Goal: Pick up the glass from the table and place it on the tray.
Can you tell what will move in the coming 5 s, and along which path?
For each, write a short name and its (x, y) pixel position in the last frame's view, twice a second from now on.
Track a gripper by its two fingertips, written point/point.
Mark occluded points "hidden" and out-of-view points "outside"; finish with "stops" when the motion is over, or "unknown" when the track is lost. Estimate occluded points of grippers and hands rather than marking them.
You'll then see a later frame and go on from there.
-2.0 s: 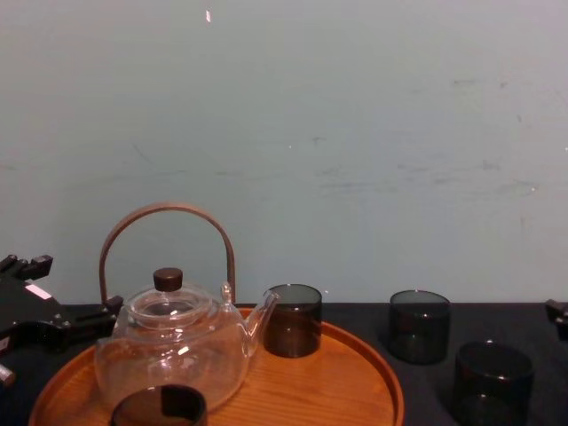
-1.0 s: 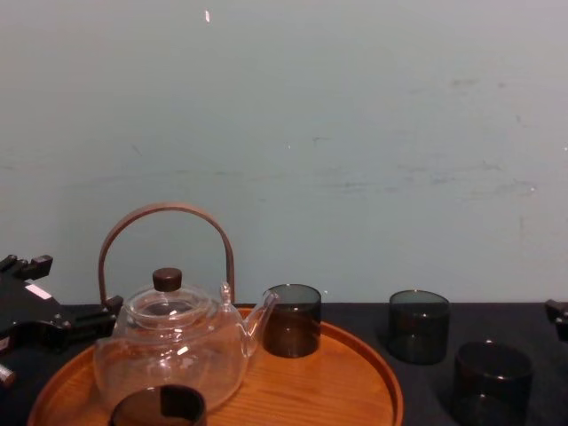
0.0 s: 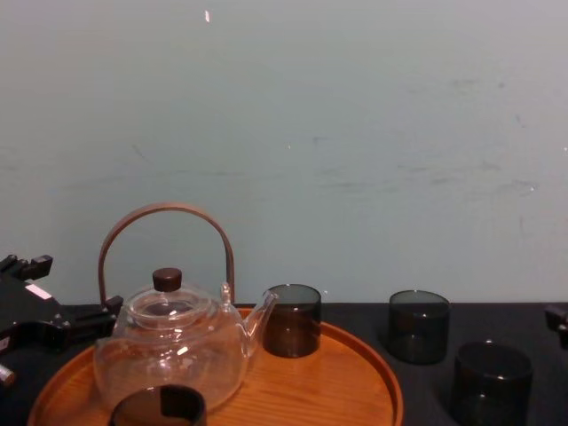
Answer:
dark smoked glass cup: (493, 385) (493, 385) (493, 385) (493, 385) (492, 385) (491, 384) (489, 383) (489, 383) (457, 354) (383, 347) (337, 350)
right gripper: (548, 315)/(566, 280) (521, 346)/(566, 308) (497, 388)/(562, 342) (500, 406)/(564, 362) (479, 407)/(539, 365) (465, 397)/(522, 358) (455, 394)/(513, 358) (455, 392)/(511, 358) (422, 361)/(481, 325) (348, 357)/(405, 315) (303, 361)/(359, 316)

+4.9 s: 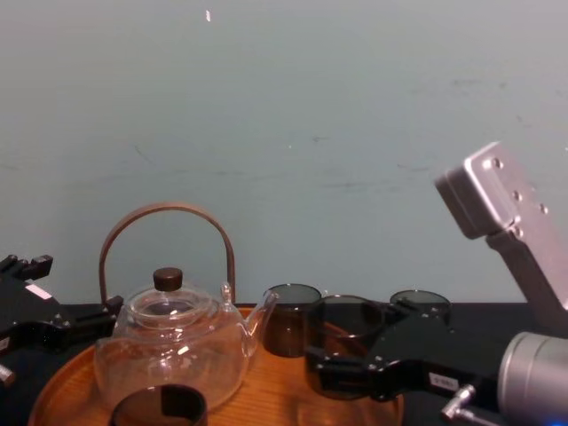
dark smoked glass cup: (344, 347) (306, 361) (280, 386) (261, 404) (248, 413) (252, 417) (262, 419) (260, 416) (262, 417) (263, 416) (269, 412)
right gripper: (311, 358)/(367, 313) (272, 375)/(330, 325) (248, 404)/(305, 349) (228, 420)/(284, 370) (215, 424)/(271, 381) (219, 424)/(276, 387) (229, 424)/(286, 391) (227, 424)/(284, 390) (226, 424)/(288, 398) (236, 424)/(296, 398) (265, 424)/(325, 391)

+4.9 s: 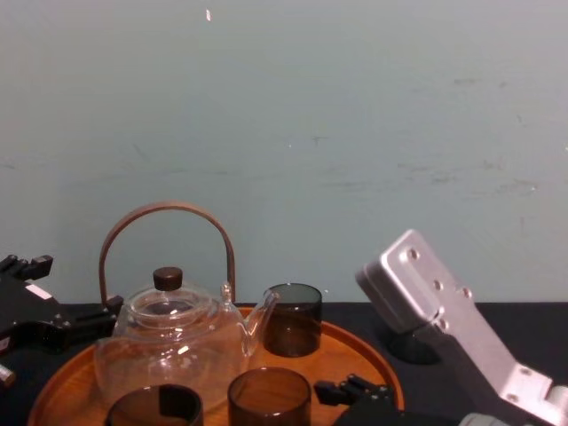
right gripper: (257, 424)/(318, 391) (295, 424)/(355, 391) (347, 422)/(407, 384) (445, 398)/(502, 353) (465, 363)/(524, 329) (452, 350)/(510, 319) (434, 347)/(491, 316) (422, 338)/(479, 307) (412, 327)/(467, 297) (401, 323)/(456, 295) (393, 322)/(446, 295)

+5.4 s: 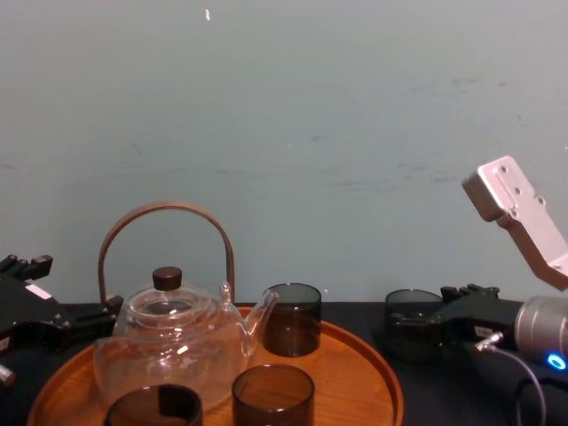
dark smoked glass cup: (414, 326) (412, 324) (410, 323) (408, 322) (406, 321) (406, 321) (405, 320) (405, 320) (405, 319) (409, 320) (413, 320)
right gripper: (394, 321)/(445, 295) (396, 319)/(442, 296) (394, 320)/(443, 295) (392, 320)/(445, 293) (390, 320)/(443, 292) (383, 318)/(435, 291) (378, 316)/(428, 290) (377, 316)/(426, 291) (376, 316)/(423, 291) (380, 316)/(428, 292) (384, 317)/(432, 291)

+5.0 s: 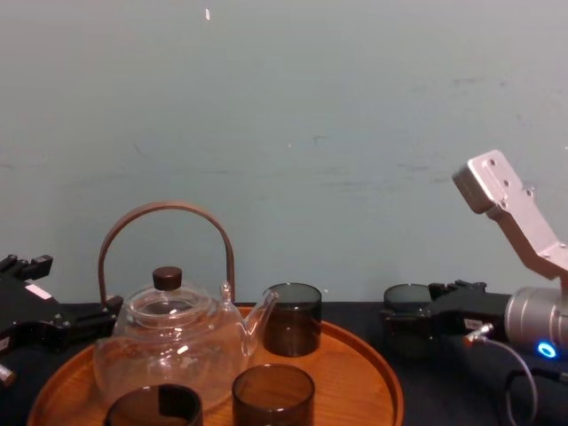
dark smoked glass cup: (413, 320) (414, 316) (410, 314) (387, 315) (365, 317) (353, 325) (351, 334) (351, 344) (349, 351) (346, 359) (345, 362)
right gripper: (384, 317)/(432, 291) (384, 313)/(433, 286) (379, 311)/(429, 281) (356, 313)/(406, 281) (334, 315)/(383, 280) (319, 323)/(370, 288) (318, 332)/(367, 297) (318, 342)/(368, 307) (316, 348)/(366, 314) (314, 354)/(364, 321) (313, 357)/(362, 324)

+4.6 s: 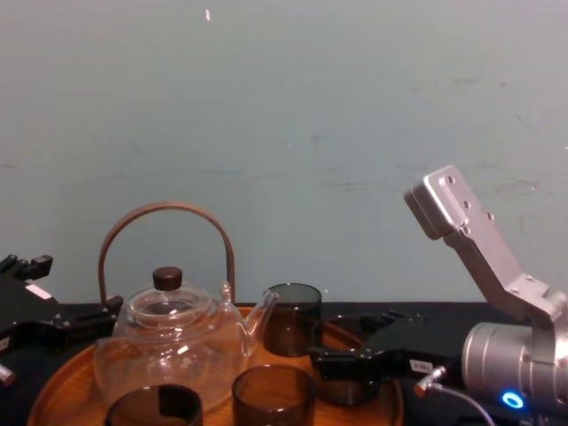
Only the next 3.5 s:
right gripper: (313, 356)/(363, 322) (312, 358)/(362, 324) (322, 363)/(372, 328) (331, 369)/(382, 332) (344, 377)/(395, 337) (386, 373)/(440, 332) (460, 342)/(518, 307) (505, 324)/(566, 291)

